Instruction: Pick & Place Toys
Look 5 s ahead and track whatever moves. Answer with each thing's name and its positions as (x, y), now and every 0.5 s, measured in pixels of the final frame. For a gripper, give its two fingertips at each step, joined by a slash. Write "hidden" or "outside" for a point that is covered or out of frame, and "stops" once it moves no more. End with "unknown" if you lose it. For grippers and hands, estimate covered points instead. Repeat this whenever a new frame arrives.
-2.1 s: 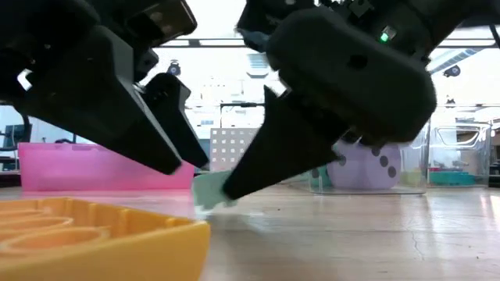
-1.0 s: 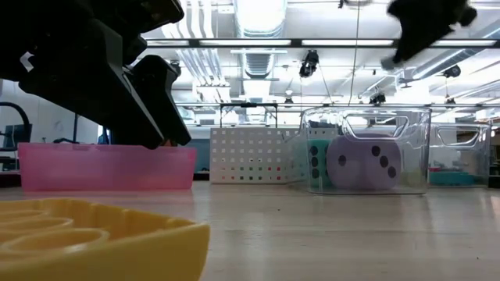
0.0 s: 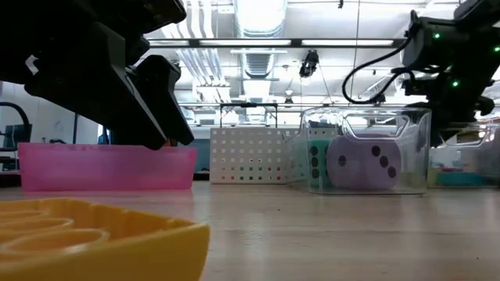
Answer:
yellow toy block: (90, 246) (90, 246) (90, 246) (90, 246) (90, 246) (92, 239) (105, 204) (190, 133) (253, 97) (265, 91) (273, 79)
robot's left gripper: (192, 141)/(163, 145) (193, 141)/(164, 145) (179, 109)/(55, 51) (112, 144)/outside (150, 205)/outside (115, 255)/outside (106, 244)/outside (189, 149)/(158, 153) (241, 98)/(239, 97) (247, 95)/(246, 94) (251, 90)/(251, 88)
robot's right gripper: (421, 152)/(433, 147) (389, 124)/(404, 120) (345, 82)/(356, 94) (326, 89)/(335, 103) (307, 73)/(317, 89) (288, 70)/(298, 84) (283, 66)/(294, 81) (283, 68)/(294, 83) (285, 69)/(296, 86) (286, 78)/(296, 91) (286, 69)/(292, 81)

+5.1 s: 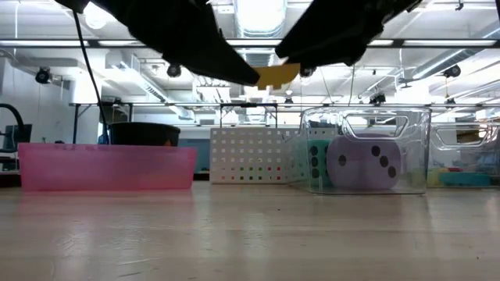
yellow toy block: (275, 76) (277, 66) (274, 68) stops
robot's left gripper: (255, 84)/(255, 82) (262, 73)/(264, 69) (262, 74)/(263, 70) (262, 74)/(262, 69) (262, 73)/(262, 68) (263, 73)/(263, 67) (263, 73)/(262, 68) (263, 73)/(262, 68) (262, 73)/(262, 68) (264, 72)/(264, 64) (264, 72)/(267, 62)
robot's right gripper: (278, 57)/(284, 71) (275, 81)/(279, 87) (265, 73)/(271, 78) (266, 74)/(270, 78) (265, 72)/(269, 77) (265, 71)/(268, 76) (264, 71)/(268, 77) (264, 73)/(268, 78) (263, 74)/(267, 79) (263, 74)/(267, 79) (271, 82)/(274, 85)

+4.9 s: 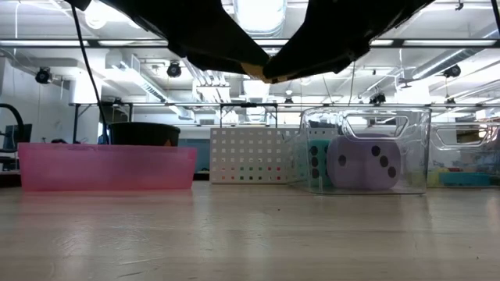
yellow toy block: (265, 71) (305, 71) hidden hidden hidden hidden hidden hidden hidden hidden hidden
robot's left gripper: (264, 71)/(266, 60) (259, 86)/(267, 81) (254, 96)/(261, 92) (251, 102)/(258, 100) (249, 108)/(252, 105) (246, 112)/(248, 111) (245, 113)/(247, 111) stops
robot's right gripper: (264, 75)/(268, 80) (308, 80)/(310, 81) (365, 72)/(372, 71) (399, 138)/(408, 134) (380, 146)/(389, 145) (384, 167)/(392, 164) (375, 155)/(383, 151) (373, 156)/(381, 153) (360, 154)/(369, 152) (370, 167)/(378, 165) (371, 162)/(379, 160)

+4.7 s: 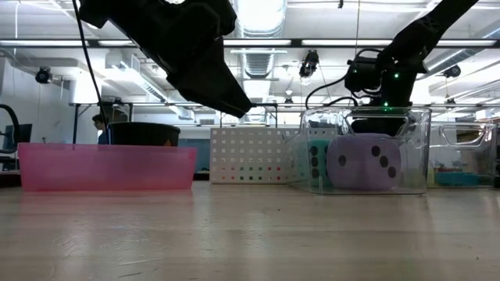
robot's left gripper: (244, 115)/(250, 108) (243, 115)/(249, 110) (243, 115)/(249, 110) (243, 115)/(249, 110) (243, 115)/(249, 110) (243, 115)/(249, 110) (243, 115)/(249, 110) (243, 115)/(249, 110) (219, 65)/(221, 51) (155, 15)/outside (133, 66)/(122, 48)
robot's right gripper: (371, 164)/(379, 163) (371, 161)/(378, 159) (373, 163)/(381, 161) (367, 162)/(376, 162) (365, 164)/(384, 162) (352, 128)/(368, 129) (348, 77)/(349, 100) (309, 49)/(310, 79) (324, 13)/(323, 16) outside (403, 1)/(403, 1)

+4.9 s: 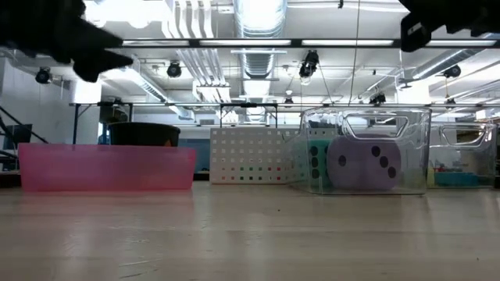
robot's left gripper: (134, 55)/(124, 35) (131, 81)/(125, 68) (130, 79)/(118, 67) stops
robot's right gripper: outside (417, 5)/(417, 5) (420, 27)/(420, 27) (418, 49)/(418, 49) (419, 57)/(419, 57) stops

